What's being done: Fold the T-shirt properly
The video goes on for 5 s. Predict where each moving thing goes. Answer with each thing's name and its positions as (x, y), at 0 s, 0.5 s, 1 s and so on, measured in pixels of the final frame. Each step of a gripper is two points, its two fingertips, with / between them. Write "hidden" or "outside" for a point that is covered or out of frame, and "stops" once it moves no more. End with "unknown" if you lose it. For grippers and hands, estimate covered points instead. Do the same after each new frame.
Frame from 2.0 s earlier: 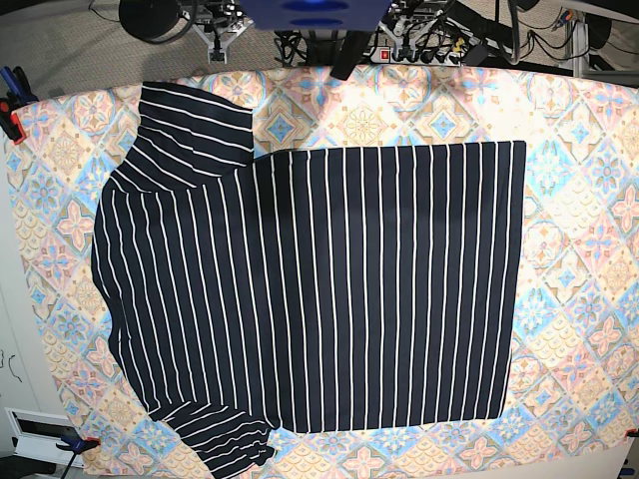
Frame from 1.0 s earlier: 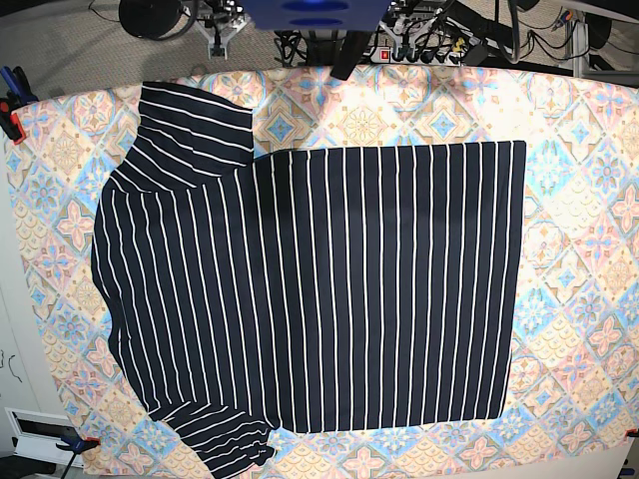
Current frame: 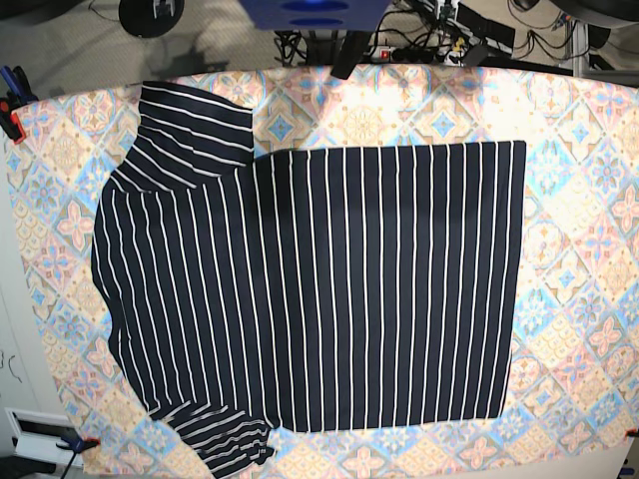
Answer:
robot's left gripper: outside (438, 11)/(438, 11) (437, 54)/(436, 54) (462, 112)/(461, 113) (489, 134)/(487, 137) (484, 128)/(479, 137) (473, 134)/(471, 145) (470, 152)/(469, 159) (470, 152)/(470, 152) stops
robot's right gripper: outside outside (109, 35)/(109, 35) (108, 69)/(108, 69) (108, 71)/(108, 71) (107, 78)/(107, 78) (108, 79)/(107, 79) (108, 79)/(107, 79) (141, 101)/(124, 103) (173, 96)/(140, 100) (173, 103)/(139, 106)

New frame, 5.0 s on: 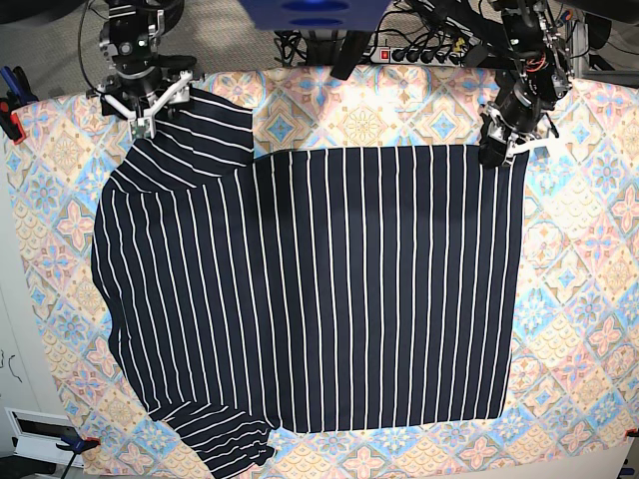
navy white-striped T-shirt: (302, 281) (302, 281) (297, 273) (297, 252) (299, 232) (302, 252) (307, 271) (307, 276) stops
robot's left gripper: (470, 151)/(470, 152) (470, 151)/(470, 152) (468, 142)/(468, 143) (477, 96)/(477, 96) (478, 83)/(478, 84) (487, 146)/(486, 147) (490, 207)/(490, 207) (486, 229)/(486, 229) (491, 211)/(484, 227) (494, 160)/(485, 176) (486, 149)/(480, 165)
robot's right gripper: (173, 103)/(139, 106) (173, 96)/(160, 97) (152, 89)/(151, 89) (143, 59)/(142, 58) (129, 49)/(128, 49) (125, 132)/(123, 131) (130, 213)/(129, 213) (157, 244)/(155, 244) (169, 219)/(149, 217) (142, 181)/(122, 178) (143, 176)/(123, 173)

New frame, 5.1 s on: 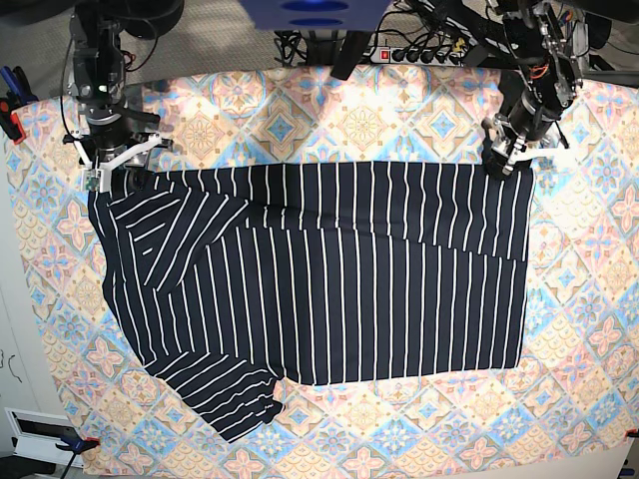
navy white-striped T-shirt: (307, 276) (307, 276) (307, 276) (307, 276) (307, 276) (308, 275) (308, 262) (301, 219) (297, 204) (298, 199) (297, 199)
robot's left gripper: (486, 151)/(480, 168) (479, 175)/(477, 180) (477, 177)/(477, 178) (477, 176)/(476, 177) (477, 176)/(476, 177) (477, 176)/(476, 177) (479, 155)/(479, 156) (482, 112)/(482, 113) (479, 95)/(478, 95) (480, 89)/(479, 94) (501, 100)/(494, 113)
robot's right gripper: (143, 176)/(124, 174) (143, 173)/(123, 171) (139, 172)/(119, 163) (125, 178)/(107, 163) (130, 176)/(114, 160) (135, 198)/(119, 182) (131, 170)/(130, 169) (110, 118)/(109, 117) (104, 110)/(103, 109) (94, 113)/(87, 107) (72, 114)/(62, 105)

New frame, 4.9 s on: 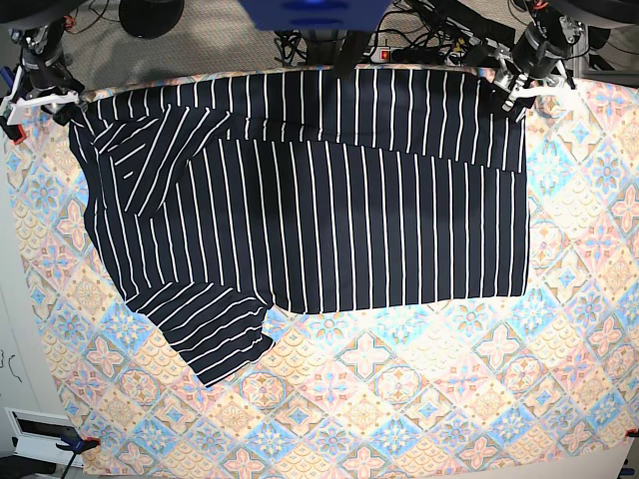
robot's left gripper: (492, 97)/(485, 111) (516, 146)/(508, 159) (526, 199)/(519, 213) (539, 244)/(529, 259) (520, 250)/(511, 265) (496, 252)/(485, 265) (518, 244)/(511, 253) (524, 241)/(507, 266) (501, 247)/(482, 270) (479, 253)/(478, 254) (482, 239)/(481, 240)
robot's right gripper: (76, 114)/(66, 105) (67, 158)/(54, 150) (136, 210)/(118, 208) (147, 225)/(129, 224) (147, 227)/(130, 226) (146, 227)/(128, 226) (147, 227)/(130, 226) (147, 226)/(130, 225) (148, 226)/(130, 224) (147, 228)/(130, 226) (130, 258)/(114, 255)

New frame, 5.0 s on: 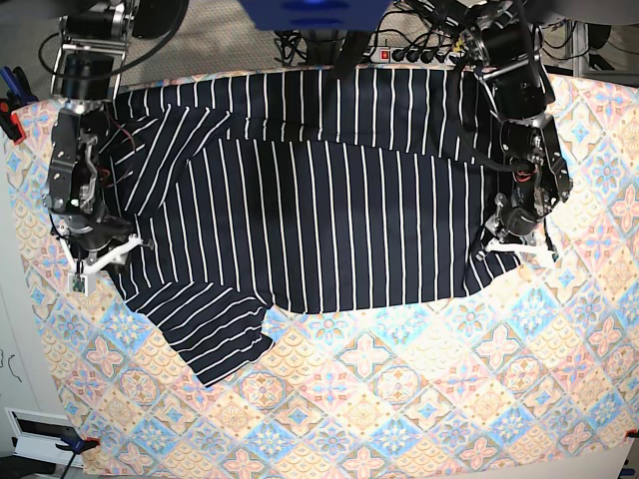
robot's left gripper: (482, 239)/(481, 240) (485, 226)/(484, 227) (485, 219)/(485, 220) (488, 211)/(487, 212) (488, 211)/(487, 212) (494, 213)/(493, 213) (494, 214)/(493, 215) (493, 212)/(492, 213) stops
robot's right gripper: (130, 258)/(114, 255) (137, 293)/(107, 288) (151, 282)/(121, 284) (148, 270)/(119, 272) (149, 267)/(149, 267) (148, 240)/(148, 240) (140, 271)/(134, 273) (158, 267)/(127, 279) (155, 278)/(121, 288) (154, 272)/(120, 279) (146, 272)/(144, 272)

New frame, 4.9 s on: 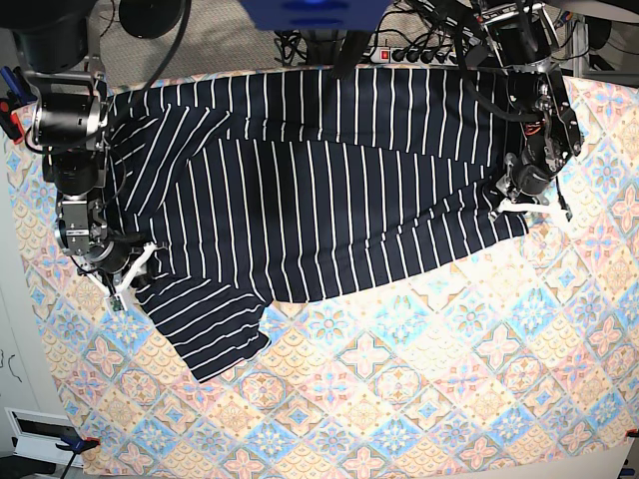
navy white-striped T-shirt: (290, 191) (292, 180) (295, 169) (291, 155) (285, 142) (285, 140) stops
robot's left gripper: (492, 207)/(491, 208) (493, 208)/(492, 209) (517, 210)/(516, 211) (522, 181)/(521, 182) (505, 142)/(505, 143) (500, 130)/(499, 131) (503, 136)/(502, 137) stops
robot's right gripper: (150, 271)/(140, 273) (126, 278)/(124, 278) (124, 237)/(122, 238) (103, 201)/(101, 202) (107, 182)/(105, 183) (103, 164)/(99, 166) (88, 206)/(76, 211) (137, 230)/(115, 240) (154, 235)/(133, 244) (160, 236)/(142, 243) (156, 219)/(155, 219)

